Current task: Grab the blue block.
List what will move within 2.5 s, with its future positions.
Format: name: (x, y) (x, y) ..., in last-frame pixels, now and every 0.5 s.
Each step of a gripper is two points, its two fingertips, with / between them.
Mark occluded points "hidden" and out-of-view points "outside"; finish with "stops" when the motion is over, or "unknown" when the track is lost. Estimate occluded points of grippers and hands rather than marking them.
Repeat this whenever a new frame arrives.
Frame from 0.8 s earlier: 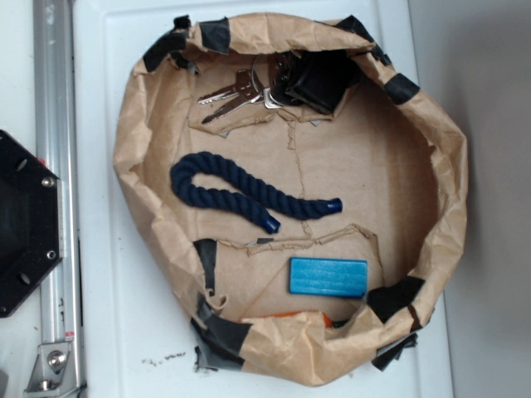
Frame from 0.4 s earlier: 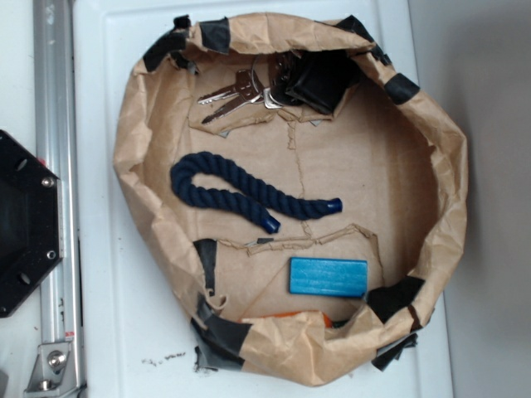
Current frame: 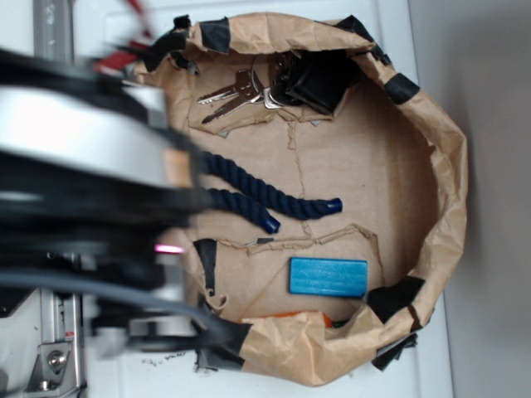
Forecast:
black robot gripper: (187, 203)/(75, 195) (266, 226)/(152, 217) (346, 249)/(230, 238) (383, 279)/(277, 266) (372, 275)/(295, 267) (390, 286)/(309, 278)

